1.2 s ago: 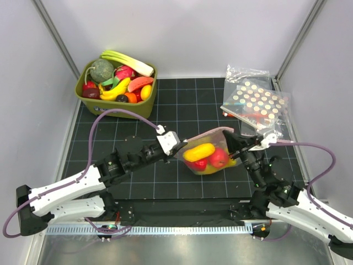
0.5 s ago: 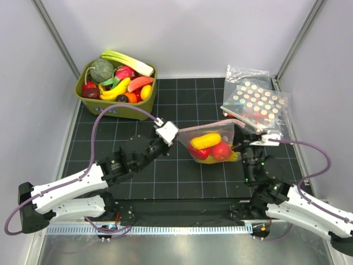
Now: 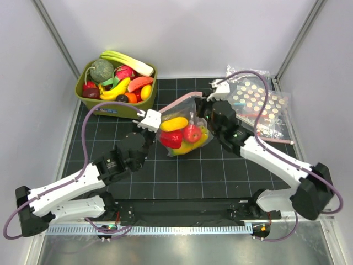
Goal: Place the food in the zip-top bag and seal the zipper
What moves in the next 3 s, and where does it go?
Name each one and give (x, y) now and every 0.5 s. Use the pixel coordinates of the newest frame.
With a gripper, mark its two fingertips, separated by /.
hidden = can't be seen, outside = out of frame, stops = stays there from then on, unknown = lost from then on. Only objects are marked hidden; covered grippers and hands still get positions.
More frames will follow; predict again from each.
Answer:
clear zip-top bag filled with toy fruit: (184, 126) (167, 121) (158, 112) (163, 129) stops
robot's left gripper: (148, 119)/(149, 119) (128, 107)/(129, 107) (113, 101)/(132, 97) (115, 90)/(135, 79) (125, 115)/(141, 105) (130, 131)/(145, 123) (133, 129)/(148, 123)
robot's right gripper: (197, 98)/(197, 98) (175, 90)/(175, 90) (156, 73)/(173, 75) (192, 82)/(212, 86) (214, 103)/(233, 110) (219, 116)/(238, 123) (221, 115)/(240, 122)

